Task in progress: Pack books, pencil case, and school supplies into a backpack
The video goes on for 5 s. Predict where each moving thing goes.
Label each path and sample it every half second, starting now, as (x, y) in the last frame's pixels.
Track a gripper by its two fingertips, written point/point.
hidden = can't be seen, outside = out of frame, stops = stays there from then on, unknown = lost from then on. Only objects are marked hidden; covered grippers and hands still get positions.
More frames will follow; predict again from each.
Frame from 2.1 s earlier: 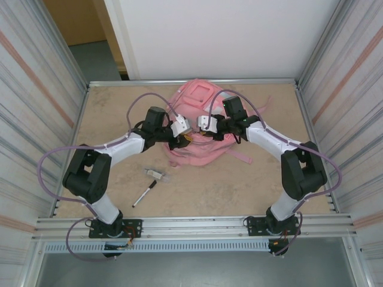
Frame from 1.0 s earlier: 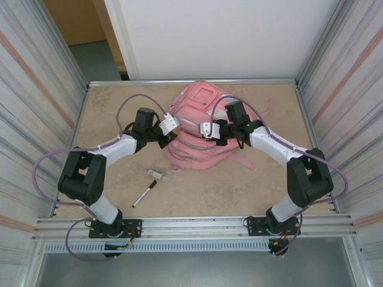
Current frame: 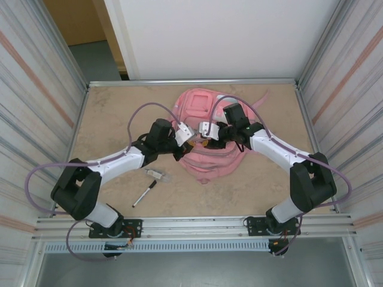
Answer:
robot's left gripper: (194, 143)/(195, 144) (190, 143)/(190, 143) (173, 132)/(173, 132) (192, 152)/(192, 152) (189, 149)/(189, 149) (178, 136)/(180, 138) (160, 128)/(168, 132) (140, 156)/(151, 154) (122, 166)/(131, 159) (127, 165)/(136, 159) (129, 164)/(138, 159)
robot's right gripper: (202, 140)/(203, 131) (204, 140)/(204, 139) (207, 139)/(207, 138) (219, 126)/(219, 124) (220, 130)/(220, 129) (219, 133)/(219, 133) (215, 141)/(214, 125) (185, 149)/(191, 126) (161, 173)/(169, 157) (159, 184)/(166, 168) (162, 179)/(166, 171)

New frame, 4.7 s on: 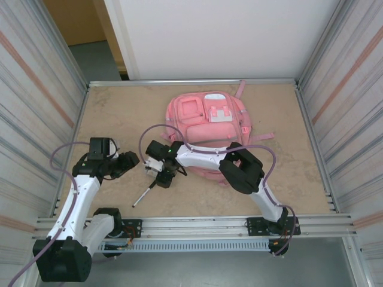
small clear plastic case: (157, 175) (159, 175) (185, 163) (216, 149) (240, 139) (237, 146) (226, 157) (223, 143) hidden hidden hidden
robot's left gripper: (128, 165)/(137, 160) (130, 161)/(138, 156) (156, 144)/(165, 149) (201, 153)/(201, 164) (204, 141)/(205, 148) (208, 137)/(208, 138) (209, 126)/(209, 126) (214, 135)/(215, 136) (215, 136)/(216, 136) (216, 136)/(217, 137) (211, 131)/(211, 132)
robot's right gripper: (161, 182)/(166, 169) (165, 180)/(169, 172) (188, 156)/(194, 150) (242, 144)/(250, 143) (239, 152)/(247, 152) (239, 158)/(246, 159) (227, 169)/(234, 168) (222, 148)/(229, 152) (218, 141)/(225, 148) (213, 144)/(216, 147) (207, 140)/(212, 143)

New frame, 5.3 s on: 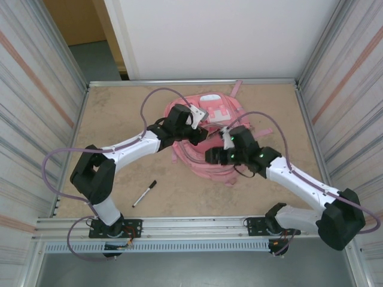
white marker with black cap: (145, 194) (145, 194) (146, 194) (150, 196) (200, 162) (244, 138) (241, 144) (230, 143) (220, 141) (213, 141) hidden
robot's left gripper: (205, 129)/(208, 131) (184, 126)/(191, 131) (142, 138)/(152, 139) (135, 143)/(145, 144) (170, 144)/(176, 151) (199, 141)/(202, 153) (207, 145)/(208, 150) (210, 131)/(210, 131) (215, 124)/(215, 124) (212, 126)/(214, 127) (188, 128)/(197, 132)
robot's right gripper: (204, 154)/(214, 153) (173, 210)/(171, 194) (147, 201)/(141, 187) (151, 193)/(151, 192) (200, 154)/(201, 154) (245, 138)/(246, 138) (244, 144)/(244, 144) (235, 155)/(235, 155) (219, 140)/(219, 140) (218, 131)/(223, 141) (239, 143)/(248, 150)

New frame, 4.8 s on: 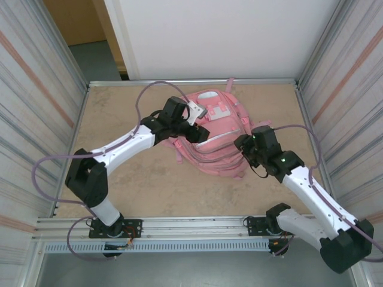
pink backpack: (211, 133) (211, 133) (210, 133) (188, 134) (186, 135) (187, 135) (187, 136) (188, 136) (186, 136) stops
robot's left gripper: (202, 127)/(209, 133) (187, 136)/(197, 136) (194, 139)/(194, 139) (184, 148)/(184, 148) (186, 147)/(186, 147) (188, 146)/(188, 145) (187, 146)/(187, 146) (187, 146)/(187, 145) (186, 145)/(186, 144) (185, 144)/(185, 143) (173, 136)/(173, 136)
robot's right gripper: (237, 140)/(244, 149) (232, 145)/(241, 151) (233, 137)/(240, 141) (214, 118)/(222, 121) (205, 157)/(212, 161) (189, 155)/(196, 159) (189, 153)/(196, 158) (199, 155)/(205, 158) (202, 153)/(211, 154) (204, 151)/(205, 151) (207, 148)/(207, 148)

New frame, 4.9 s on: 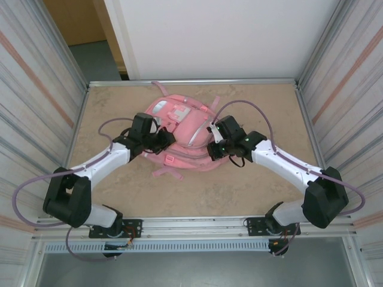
robot's left gripper: (175, 138)/(176, 138) (158, 122)/(165, 116) (174, 146)/(181, 143) (179, 146)/(180, 145) (178, 144)/(179, 144) (164, 134)/(164, 133) (154, 132)/(161, 126) (162, 147)/(170, 139) (157, 152)/(165, 143) (160, 147)/(160, 146) (163, 146)/(172, 140)
robot's right gripper: (209, 148)/(210, 148) (187, 150)/(187, 150) (185, 155)/(185, 155) (182, 161)/(188, 159) (190, 155)/(190, 155) (203, 146)/(203, 146) (183, 153)/(183, 153) (178, 156)/(178, 156) (175, 158)/(175, 158) (186, 157)/(186, 157) (210, 144)/(220, 141)

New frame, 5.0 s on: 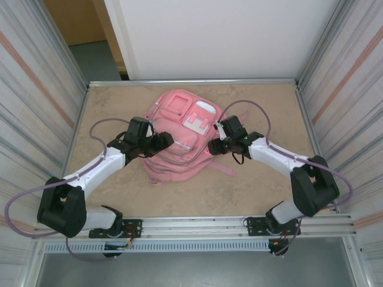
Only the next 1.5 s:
robot's left gripper: (162, 146)/(172, 140) (122, 141)/(144, 142) (120, 141)/(140, 145) (121, 132)/(140, 134)
robot's right gripper: (211, 144)/(221, 142) (258, 137)/(279, 141) (258, 142)/(278, 145) (258, 131)/(278, 134)

